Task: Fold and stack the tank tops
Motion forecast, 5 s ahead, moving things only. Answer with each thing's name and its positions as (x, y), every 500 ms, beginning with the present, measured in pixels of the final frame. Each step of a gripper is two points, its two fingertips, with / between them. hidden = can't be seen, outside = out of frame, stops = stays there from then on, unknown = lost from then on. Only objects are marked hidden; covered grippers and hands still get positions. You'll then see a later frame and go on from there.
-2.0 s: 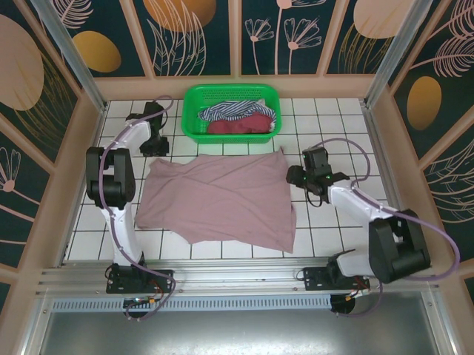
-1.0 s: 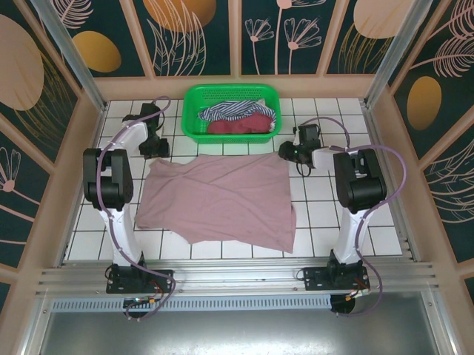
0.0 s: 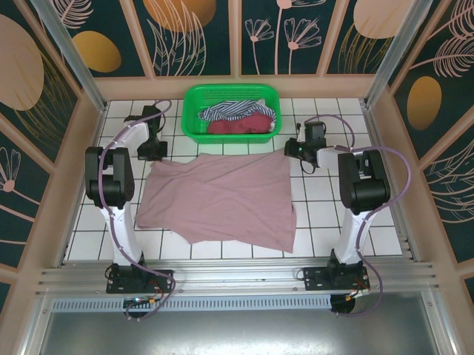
pink tank top: (221, 199) (221, 187) (218, 188) (216, 191) (215, 195) (214, 198) (214, 200) (212, 201) stops
robot's left gripper: (155, 160)/(156, 160) (155, 147)/(155, 147) (154, 141)/(154, 141) (154, 144)/(154, 144) (147, 151)/(148, 151) (141, 165)/(141, 165) (139, 175)/(140, 175) (135, 182)/(135, 182) (128, 182)/(135, 181) (142, 170)/(152, 167) (187, 186)/(194, 184)
robot's right gripper: (287, 147)/(287, 147) (293, 145)/(293, 145) (288, 147)/(288, 147) (282, 158)/(282, 158) (281, 169)/(281, 169) (282, 180)/(282, 180) (283, 190)/(283, 190) (278, 193)/(279, 193) (274, 194)/(280, 191) (265, 177)/(273, 174) (262, 193)/(268, 193)

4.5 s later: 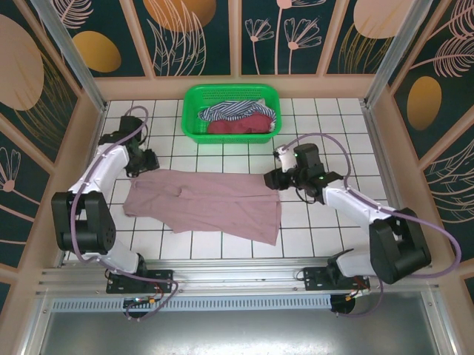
robot's left gripper: (143, 170)/(153, 167) (187, 187)/(194, 185) (186, 195)/(192, 194) (163, 198)/(175, 194) (170, 236)/(182, 229) (177, 237)/(189, 230) (179, 235)/(183, 232) (182, 226)/(183, 226) (185, 206)/(187, 206) (184, 194)/(186, 194) (186, 191)/(189, 190)
robot's right gripper: (265, 177)/(273, 174) (262, 193)/(268, 193) (266, 196)/(274, 197) (262, 197)/(274, 198) (264, 240)/(280, 242) (263, 240)/(277, 243) (265, 242)/(272, 243) (269, 238)/(270, 239) (273, 212)/(274, 212) (278, 201)/(279, 201) (280, 197)/(281, 197)

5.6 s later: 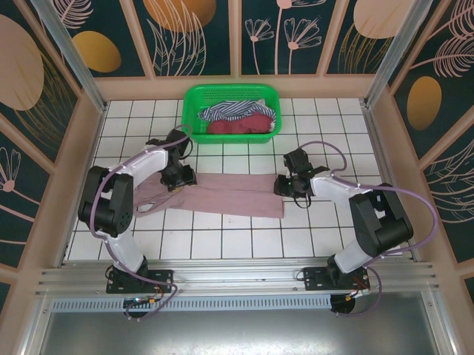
pink tank top: (208, 193) (209, 193) (209, 193) (209, 193) (208, 192) (206, 192) (203, 192) (202, 192) (201, 192) (200, 192) (197, 193)
robot's left gripper: (179, 188)/(191, 185) (141, 205)/(156, 198) (132, 213)/(145, 207) (137, 206)/(138, 206) (133, 191)/(136, 190) (133, 191)/(135, 190) (118, 185)/(129, 183) (109, 182)/(125, 178) (118, 181)/(134, 176) (115, 169)/(132, 163) (156, 187)/(170, 178)
robot's right gripper: (278, 189)/(285, 190) (278, 184)/(289, 186) (276, 194)/(288, 195) (274, 194)/(285, 196) (262, 208)/(273, 208) (264, 217)/(274, 217) (261, 201)/(271, 201) (263, 185)/(275, 180) (261, 184)/(273, 179) (258, 187)/(269, 182) (255, 193)/(264, 185)

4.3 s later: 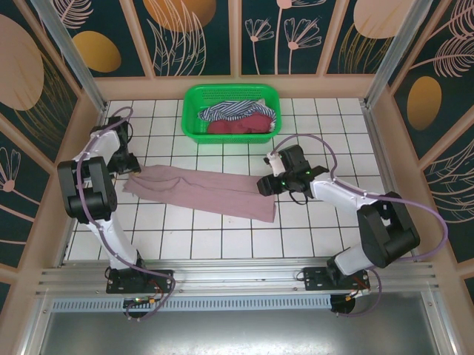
pink tank top: (201, 192) (198, 193) (196, 193) (193, 193) (185, 197) (185, 194) (185, 192) stops
robot's left gripper: (115, 179)/(132, 174) (143, 182)/(158, 173) (155, 190)/(170, 182) (149, 170)/(165, 167) (151, 156)/(167, 154) (147, 145)/(164, 142) (183, 218)/(199, 210) (197, 257)/(211, 247) (200, 258)/(209, 251) (204, 255)/(205, 254) (214, 244)/(215, 243)
robot's right gripper: (260, 187)/(271, 182) (256, 191)/(267, 184) (254, 192)/(262, 184) (237, 216)/(243, 207) (224, 236)/(231, 227) (231, 214)/(242, 207) (231, 221)/(243, 217) (230, 224)/(241, 222) (233, 220)/(244, 219) (236, 226)/(240, 226) (239, 223)/(239, 223)

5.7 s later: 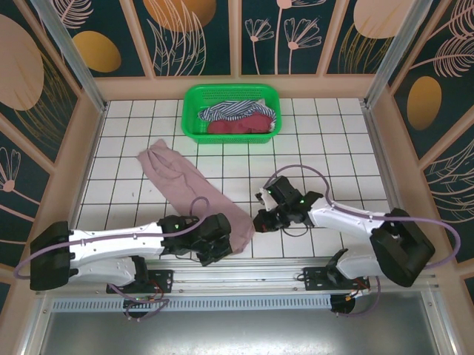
pink tank top: (199, 198) (207, 206) (198, 195) (191, 190) stops
robot's left gripper: (229, 253)/(229, 253) (244, 257)/(244, 257) (203, 218)/(204, 218) (173, 205)/(174, 205) (166, 209)/(169, 207) (164, 207)/(172, 200) (178, 214)/(186, 209) (169, 201)/(177, 197) (164, 192)/(173, 187) (162, 204)/(173, 196) (205, 230)/(217, 221)
robot's right gripper: (255, 228)/(255, 228) (269, 226)/(269, 226) (234, 187)/(235, 187) (209, 174)/(209, 174) (199, 174)/(205, 174) (210, 165)/(216, 164) (207, 187)/(210, 186) (194, 183)/(197, 182) (201, 178)/(205, 177) (210, 167)/(217, 165) (232, 193)/(243, 191)

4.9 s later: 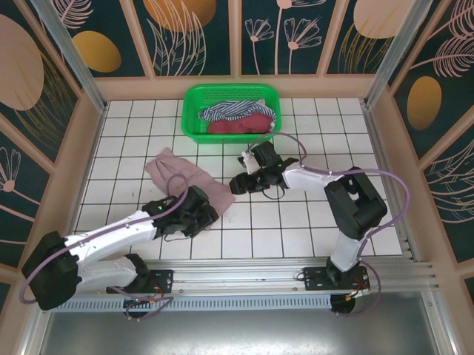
pink tank top: (190, 188) (190, 188) (191, 187) (199, 195) (211, 204) (208, 201) (201, 200) (197, 200) (193, 201) stops
robot's left gripper: (203, 225)/(214, 217) (203, 232)/(212, 222) (208, 227)/(212, 223) (222, 230)/(223, 230) (239, 235)/(240, 235) (209, 206)/(209, 206) (196, 206)/(196, 205) (182, 200)/(183, 200) (169, 202)/(170, 201) (158, 201)/(164, 193) (179, 218)/(187, 211)
robot's right gripper: (231, 190)/(241, 188) (227, 200)/(237, 199) (227, 200)/(231, 200) (238, 206)/(239, 206) (257, 208)/(258, 208) (230, 178)/(231, 178) (218, 174)/(220, 174) (204, 173)/(206, 172) (191, 173)/(194, 173) (182, 170)/(187, 170) (209, 181)/(216, 179)

